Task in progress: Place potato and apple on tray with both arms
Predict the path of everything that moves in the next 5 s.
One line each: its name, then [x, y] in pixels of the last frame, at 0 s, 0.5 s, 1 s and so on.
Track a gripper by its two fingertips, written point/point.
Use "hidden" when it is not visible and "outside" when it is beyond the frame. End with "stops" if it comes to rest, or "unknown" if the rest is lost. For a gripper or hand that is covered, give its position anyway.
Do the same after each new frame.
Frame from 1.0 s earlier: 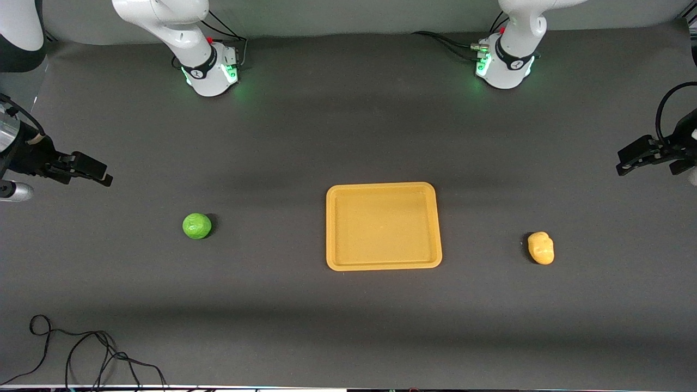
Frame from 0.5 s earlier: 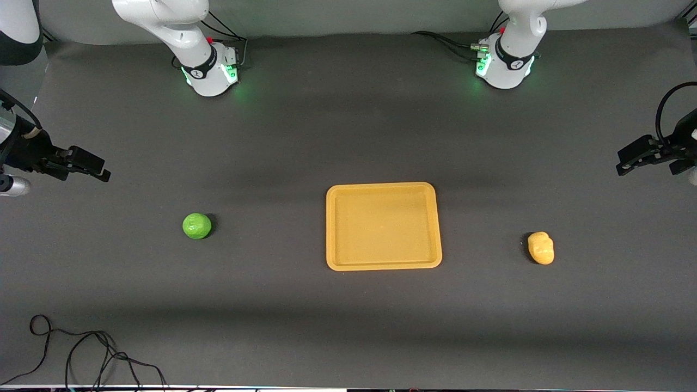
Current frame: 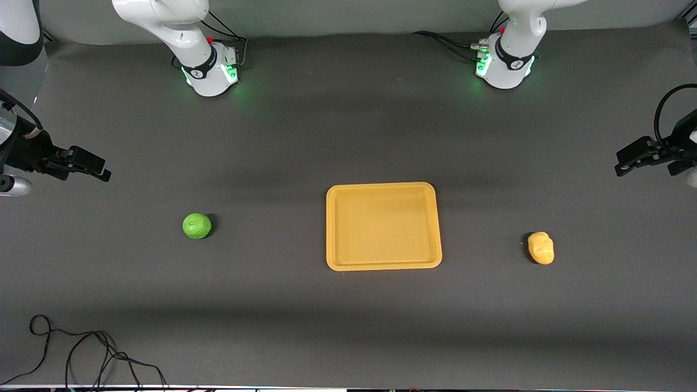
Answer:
green apple: [196, 225] [196, 225] [196, 225] [196, 225] [196, 225] [196, 225] [196, 225] [196, 225] [202, 225] [276, 224] [352, 224]
yellow potato: [540, 247] [540, 247] [540, 247] [540, 247] [537, 237] [504, 217] [443, 206] hidden [419, 225] stops
robot's left gripper: [620, 172]/[669, 171] [589, 207]/[630, 206] [552, 243]/[586, 244] [530, 254]/[559, 255] [538, 253]/[558, 253] [489, 221]/[511, 219] [421, 219]/[441, 217] [415, 221]/[434, 219] [410, 221]/[439, 218] [425, 230]/[456, 225] [509, 226]/[547, 220]
robot's right gripper: [69, 176]/[107, 178] [76, 179]/[114, 180] [87, 189]/[124, 190] [86, 190]/[123, 191] [122, 216]/[155, 216] [166, 224]/[196, 222] [178, 223]/[206, 221] [181, 226]/[206, 226] [185, 227]/[207, 226] [264, 223]/[288, 225] [341, 222]/[363, 225]

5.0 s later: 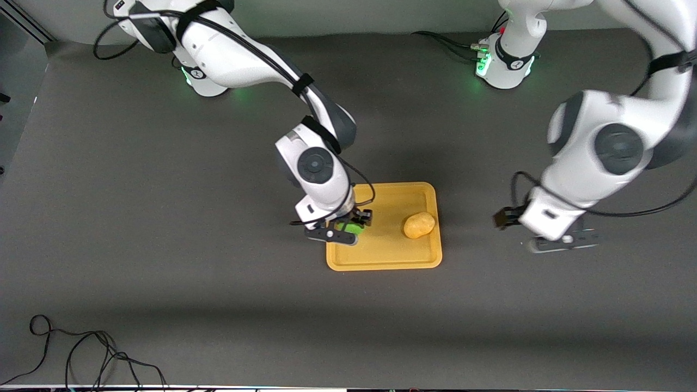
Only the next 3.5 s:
green apple: [352, 224] [357, 226] [363, 227] stops
robot's left gripper: [500, 226]/[537, 221] [597, 213]/[639, 209] [607, 211]/[650, 207] [612, 203]/[656, 199] [613, 196]/[658, 192] [611, 196]/[656, 192] [605, 196]/[650, 193] [605, 196]/[650, 193]
robot's right gripper: [337, 221]/[360, 225] [353, 222]/[374, 227] [349, 225]/[378, 232] [291, 229]/[322, 237] [178, 217]/[212, 225] [128, 195]/[164, 203] [77, 176]/[115, 184] [63, 177]/[101, 182]

